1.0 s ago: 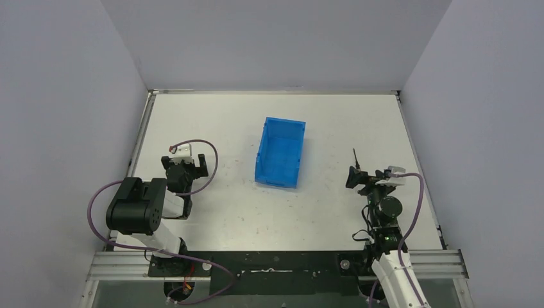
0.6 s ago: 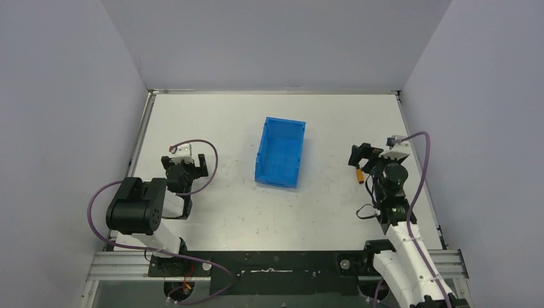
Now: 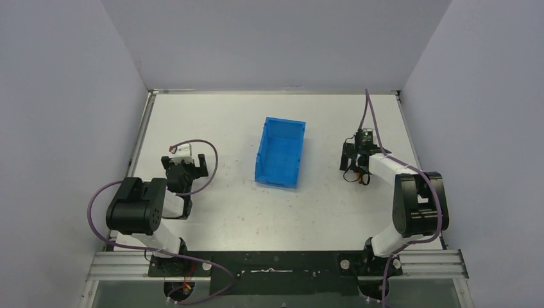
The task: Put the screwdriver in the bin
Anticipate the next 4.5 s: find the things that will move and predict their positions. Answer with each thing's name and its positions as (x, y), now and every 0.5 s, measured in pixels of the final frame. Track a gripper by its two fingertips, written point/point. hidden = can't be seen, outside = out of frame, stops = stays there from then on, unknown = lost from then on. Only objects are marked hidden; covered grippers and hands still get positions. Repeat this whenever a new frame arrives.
orange-handled screwdriver: (358, 167) (349, 155) (314, 109) hidden (277, 156) (281, 158) (284, 157) stops
right gripper: (343, 165)/(372, 167) (345, 159)/(352, 159) (311, 121)/(318, 121) (277, 148)/(284, 146) (275, 163)/(282, 161) (275, 159)/(288, 156) (277, 132)/(313, 130) (313, 127)/(357, 127) (335, 160)/(377, 161) (339, 166)/(380, 167)

